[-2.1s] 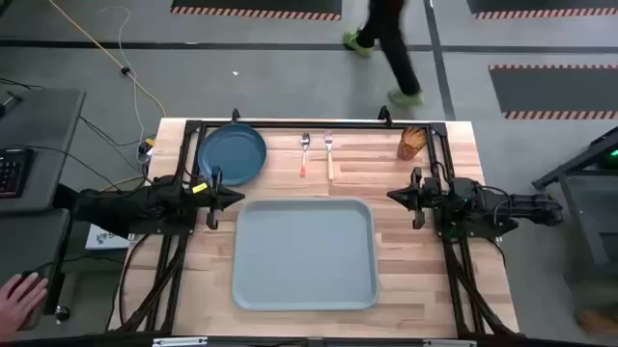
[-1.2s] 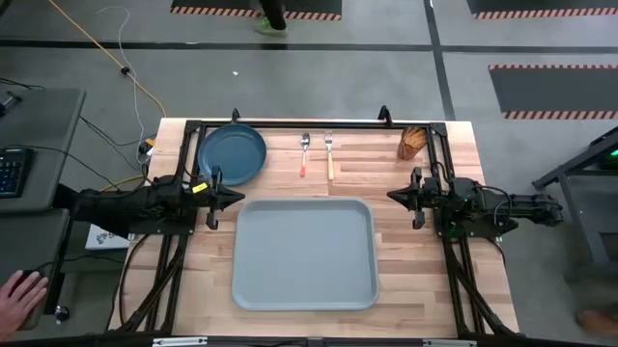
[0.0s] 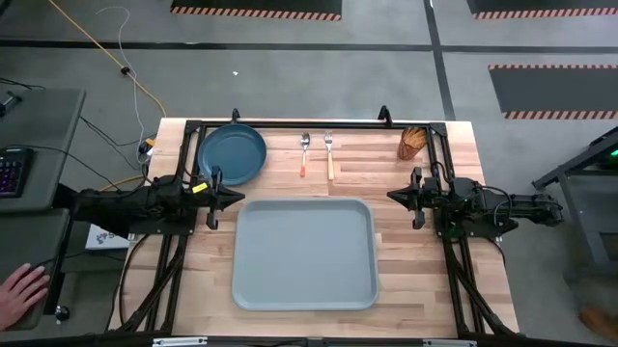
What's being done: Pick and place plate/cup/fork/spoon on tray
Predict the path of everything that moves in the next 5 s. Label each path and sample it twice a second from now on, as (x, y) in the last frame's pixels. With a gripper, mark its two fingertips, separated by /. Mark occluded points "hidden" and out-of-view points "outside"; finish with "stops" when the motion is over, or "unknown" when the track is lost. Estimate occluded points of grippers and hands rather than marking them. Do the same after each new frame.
robot's right gripper: (387, 194)/(387, 194) (387, 194)/(387, 194) (387, 194)/(387, 194) (387, 194)/(387, 194) (387, 194)/(387, 194) (387, 194)/(387, 194) (387, 194)/(387, 194) (387, 194)/(387, 194) (428, 142)/(428, 142) (406, 142)/(410, 142) (401, 146)/(412, 143)

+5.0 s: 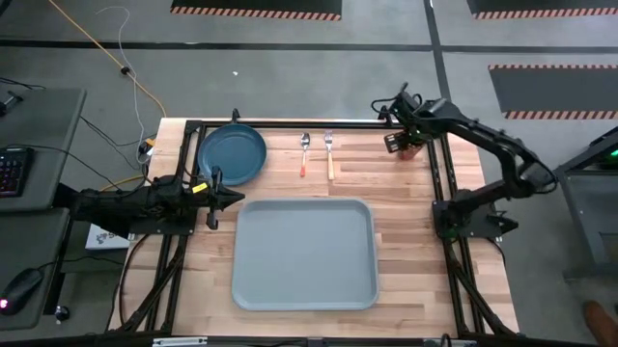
brown patterned cup: (412, 143) (412, 143) (392, 169) (365, 203) hidden hidden (355, 218) stops
robot's left gripper: (245, 197)/(245, 197) (245, 197)/(245, 197) (245, 197)/(245, 197) (245, 197)/(245, 197) (245, 197)/(245, 197) (245, 197)/(245, 197) (245, 197)/(245, 197) (243, 191)/(243, 191) (246, 170)/(252, 175) (243, 174)/(252, 182) (243, 175)/(252, 183)
robot's right gripper: (401, 146)/(412, 143) (400, 148)/(409, 144) (393, 152)/(393, 152) (365, 218)/(365, 218) (357, 230)/(357, 230) (351, 231)/(352, 228) (346, 235)/(349, 224) (377, 201)/(383, 190) (383, 182)/(392, 177) stops

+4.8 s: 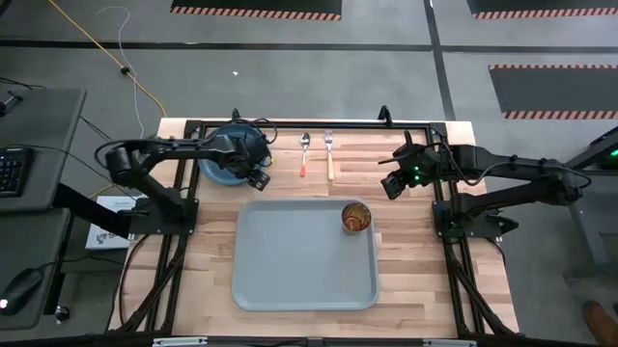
blue plate: (232, 154) (235, 154) (254, 161) (279, 228) (299, 250) stops
robot's left gripper: (244, 173)/(254, 180) (246, 176)/(248, 178) (261, 182)/(261, 183) (259, 264)/(259, 264) (278, 273)/(278, 273) (279, 278)/(278, 280) (277, 276)/(273, 284) (268, 246)/(264, 259) (269, 160)/(274, 167) (254, 148)/(261, 151) (254, 147)/(261, 151)
robot's right gripper: (381, 181)/(389, 176) (381, 178)/(389, 172) (380, 175)/(388, 169) (381, 172)/(389, 164) (379, 173)/(386, 165) (378, 172)/(386, 165) (378, 171)/(386, 164) (377, 173)/(384, 166) (352, 175)/(359, 170) (328, 162)/(338, 161) (323, 165)/(333, 163)

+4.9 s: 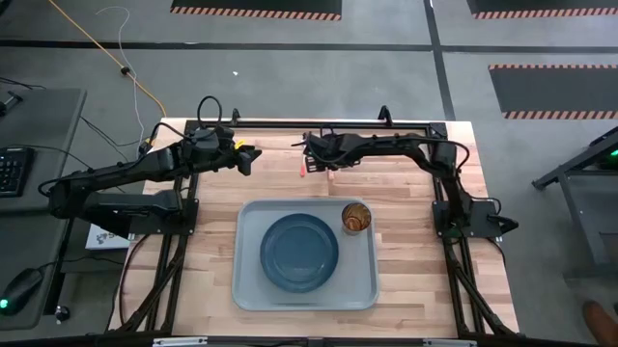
fork with peach handle: (329, 156) (335, 152) (335, 150) (318, 155) (306, 158) (305, 158) (299, 171) (277, 204) (256, 237) (254, 253) (256, 248)
robot's left gripper: (254, 147)/(261, 151) (254, 147)/(260, 150) (255, 145)/(262, 149) (277, 136)/(281, 137) (294, 138)/(298, 137) (299, 136)/(302, 136) (296, 135)/(296, 135) (280, 159)/(280, 159) (241, 218)/(241, 218) (260, 226)/(260, 227) (257, 221)/(257, 221)
robot's right gripper: (323, 164)/(333, 163) (329, 166)/(336, 165) (345, 153)/(347, 153) (310, 164)/(312, 163) (308, 169)/(310, 168) (315, 171)/(316, 170) (314, 173)/(318, 170) (335, 186)/(343, 177) (356, 181)/(364, 171) (354, 175)/(362, 165) (353, 175)/(362, 165)

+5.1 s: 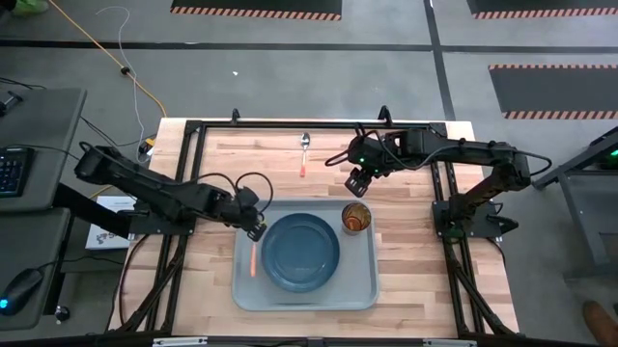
robot's left gripper: (257, 219)/(257, 219) (265, 217)/(265, 217) (258, 222)/(258, 222) (259, 230)/(259, 230) (257, 229)/(257, 229) (256, 226)/(259, 228) (255, 222)/(261, 227) (242, 252)/(242, 253) (245, 276)/(245, 276) stops

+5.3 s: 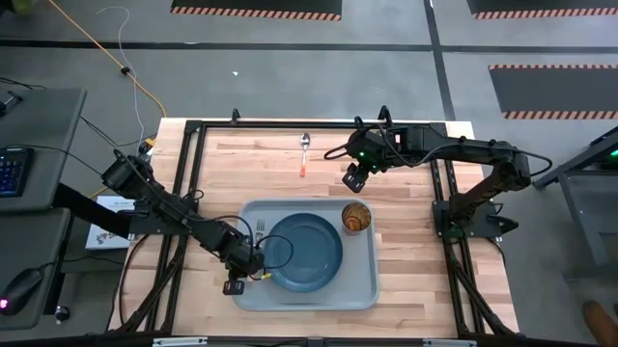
robot's left gripper: (246, 276)/(246, 276) (244, 275)/(244, 275) (244, 275)/(244, 275) (246, 277)/(246, 277) (250, 280)/(250, 280) (251, 281)/(251, 281) (237, 246)/(237, 246) (261, 180)/(261, 180) (263, 138)/(263, 138) stops
robot's right gripper: (349, 170)/(356, 159) (348, 170)/(356, 159) (348, 169)/(356, 159) (348, 169)/(356, 159) (348, 170)/(356, 159) (348, 169)/(356, 159) (348, 166)/(357, 156) (314, 137)/(323, 133) (307, 133)/(317, 134) (305, 131)/(308, 130) (301, 162)/(301, 162)

